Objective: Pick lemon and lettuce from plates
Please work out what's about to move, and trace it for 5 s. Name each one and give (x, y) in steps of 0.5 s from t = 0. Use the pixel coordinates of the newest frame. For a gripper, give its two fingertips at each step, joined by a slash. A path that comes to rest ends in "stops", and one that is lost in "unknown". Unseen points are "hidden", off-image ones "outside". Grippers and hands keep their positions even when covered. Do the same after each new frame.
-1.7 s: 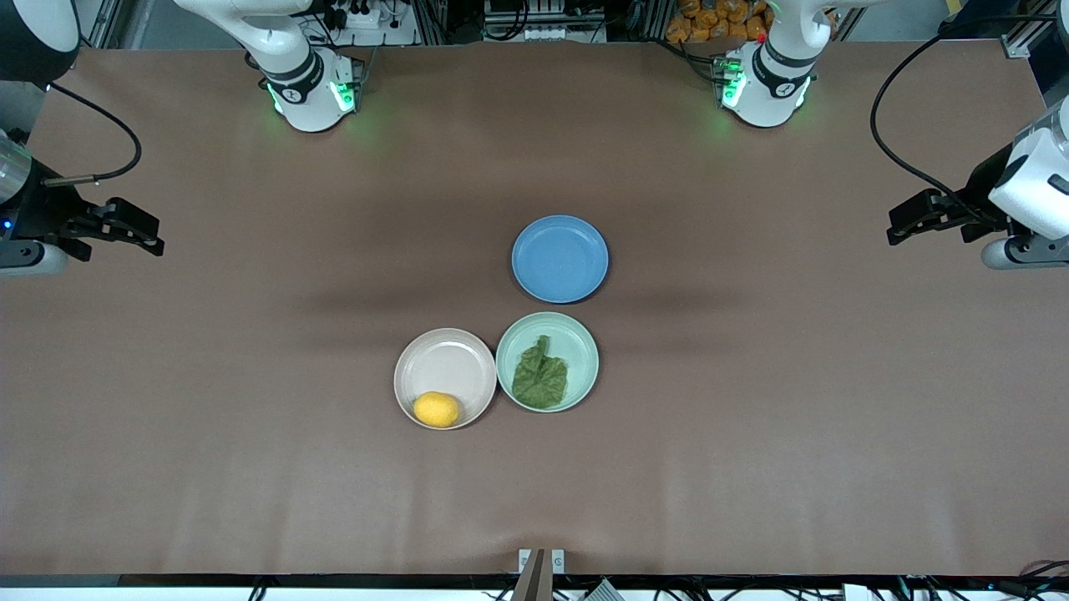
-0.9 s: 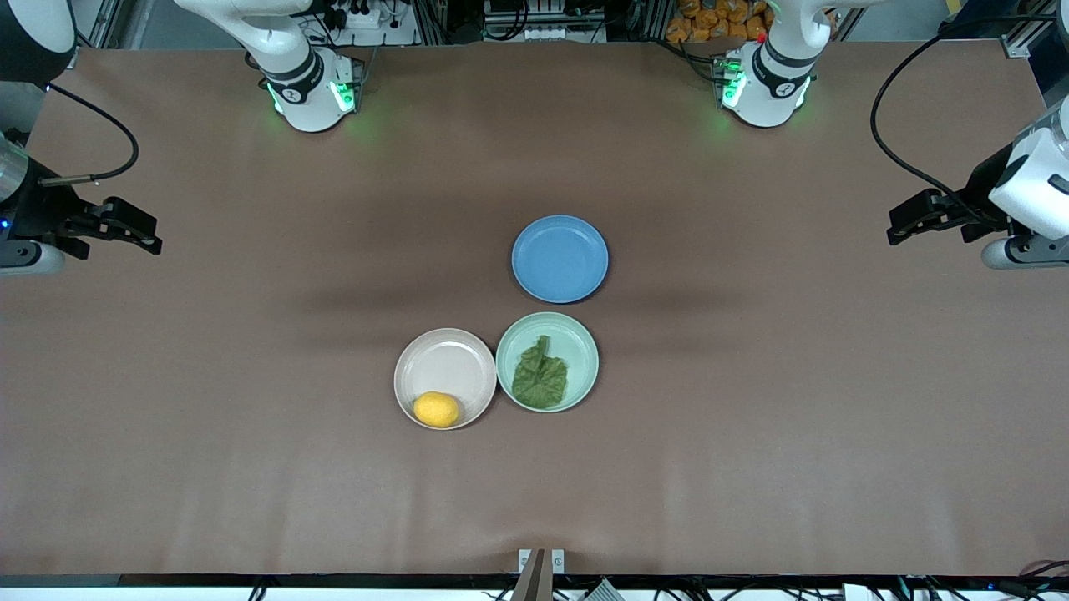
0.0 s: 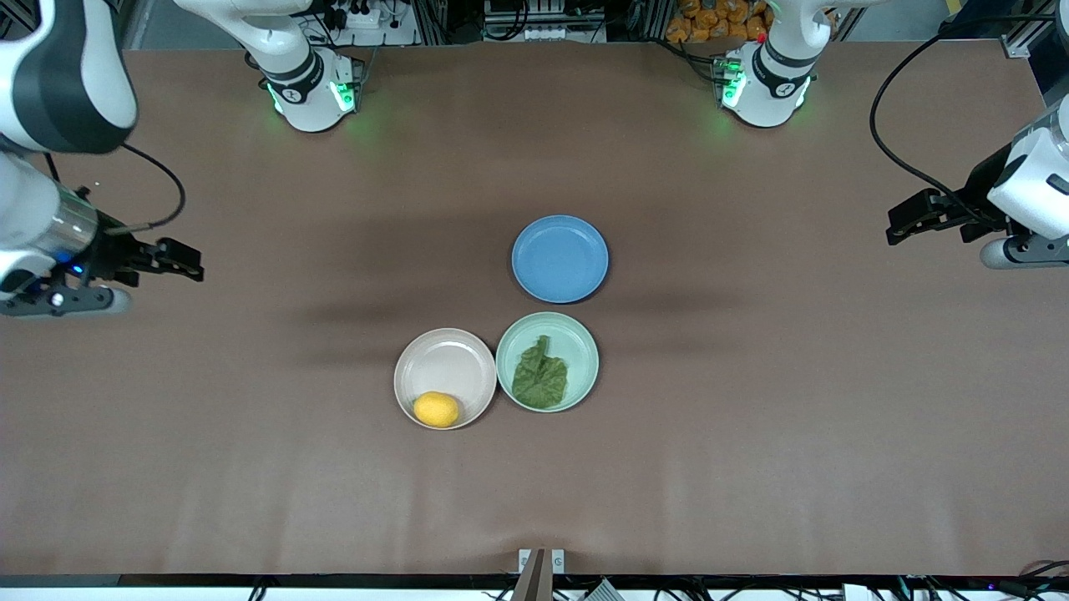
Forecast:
robot's left gripper: (890, 240)/(959, 237) (889, 240)/(958, 237) (888, 242)/(956, 239) (889, 241)/(958, 238) (890, 241)/(958, 237) (885, 239)/(954, 237) (796, 252)/(860, 258) (721, 285)/(776, 295) (661, 313)/(712, 321) (611, 329)/(659, 338) (565, 343)/(612, 349)
robot's right gripper: (139, 279)/(198, 274) (189, 304)/(245, 300) (223, 325)/(277, 321) (254, 348)/(306, 344) (304, 364)/(353, 365) (331, 398)/(379, 398) (356, 409)/(404, 400) (373, 413)/(419, 396) (388, 417)/(433, 398) (399, 423)/(443, 403) (406, 417)/(450, 400)

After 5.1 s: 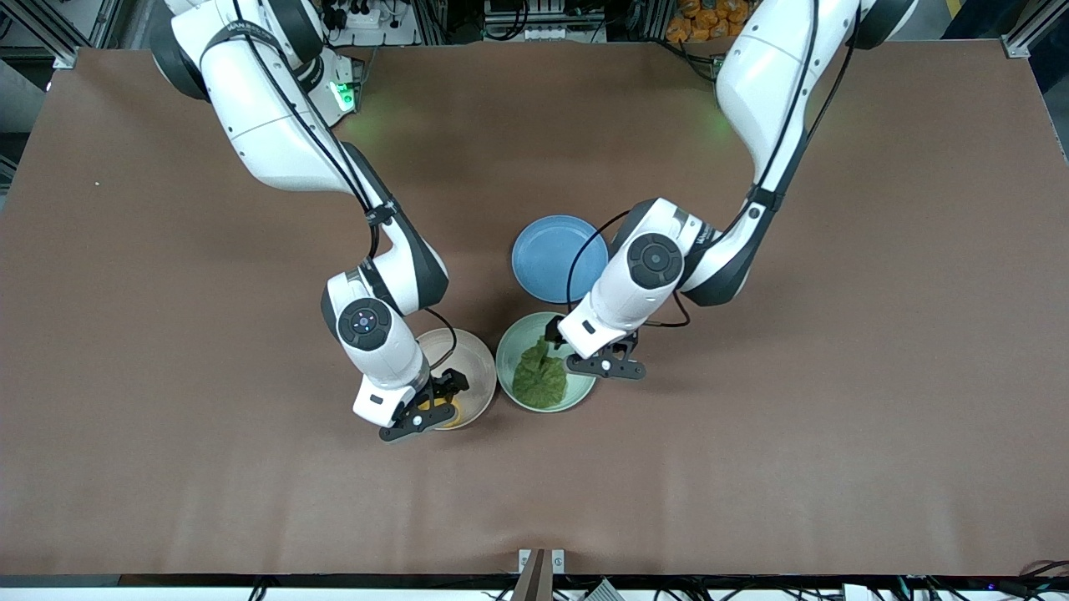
yellow lemon: (436, 409) (436, 409) (436, 409) (431, 409) (418, 412) (382, 417) (342, 422) (261, 411) (229, 410) (231, 404) (221, 403)
green lettuce leaf: (540, 376) (540, 376) (540, 376) (540, 376) (539, 376) (539, 377) (537, 377) (533, 374) (547, 377) (559, 378) (584, 381)
robot's left gripper: (557, 345)/(603, 351) (539, 370)/(584, 376) (524, 377)/(570, 383) (519, 365)/(563, 372) (523, 363)/(566, 370) (520, 357)/(563, 366) (525, 360)/(560, 368) (539, 368)/(544, 368) (554, 370)/(556, 370) (566, 367)/(568, 367) (584, 368)/(585, 368)
robot's right gripper: (406, 417)/(450, 400) (418, 408)/(462, 396) (413, 409)/(457, 397) (413, 410)/(445, 403) (406, 403)/(439, 402) (370, 402)/(403, 404) (330, 410)/(364, 415) (252, 402)/(287, 408) (220, 404)/(254, 407) (220, 396)/(255, 398) (219, 397)/(255, 398)

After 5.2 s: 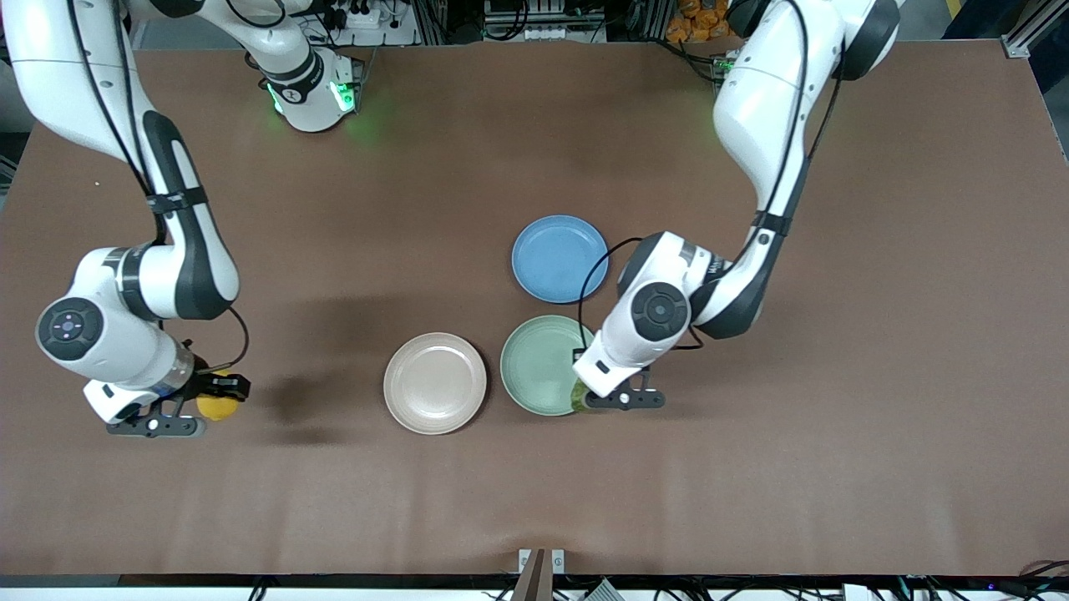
green lettuce leaf: (595, 382) (673, 382) (738, 369) (757, 365) (773, 362) (778, 353) stops
robot's left gripper: (597, 367)/(599, 367) (674, 365)/(675, 365) (742, 352)/(744, 352) (763, 348)/(765, 348) (777, 348)/(779, 348) (776, 349)/(799, 350) (776, 354)/(826, 357) (774, 359)/(826, 363) (797, 362)/(855, 366) (827, 352)/(892, 356) (825, 332)/(893, 336)
robot's right gripper: (205, 395)/(241, 396) (187, 386)/(221, 387) (192, 388)/(226, 389) (188, 387)/(231, 388) (182, 385)/(228, 387) (172, 378)/(219, 380) (150, 359)/(197, 363) (145, 319)/(193, 324) (147, 295)/(199, 296) (131, 287)/(187, 286) (115, 262)/(173, 260)

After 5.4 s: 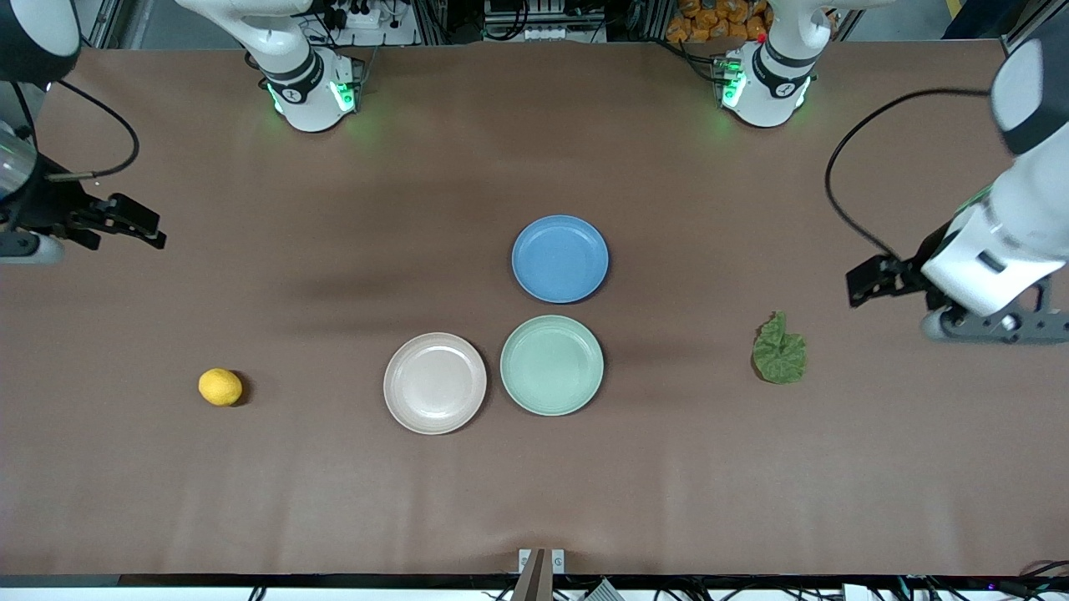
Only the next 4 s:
robot's left gripper: (852, 302)/(924, 304) (877, 254)/(952, 255) (887, 224)/(960, 223) (887, 223)/(957, 222) (889, 225)/(958, 223) (890, 226)/(959, 225) (887, 227)/(956, 225) (876, 229)/(944, 229) (872, 230)/(941, 230)
robot's right gripper: (102, 245)/(162, 243) (72, 242)/(135, 241) (60, 238)/(125, 238) (59, 238)/(125, 238) (54, 236)/(122, 236) (57, 229)/(124, 230) (78, 213)/(142, 212) (90, 214)/(151, 212) (80, 214)/(144, 213)

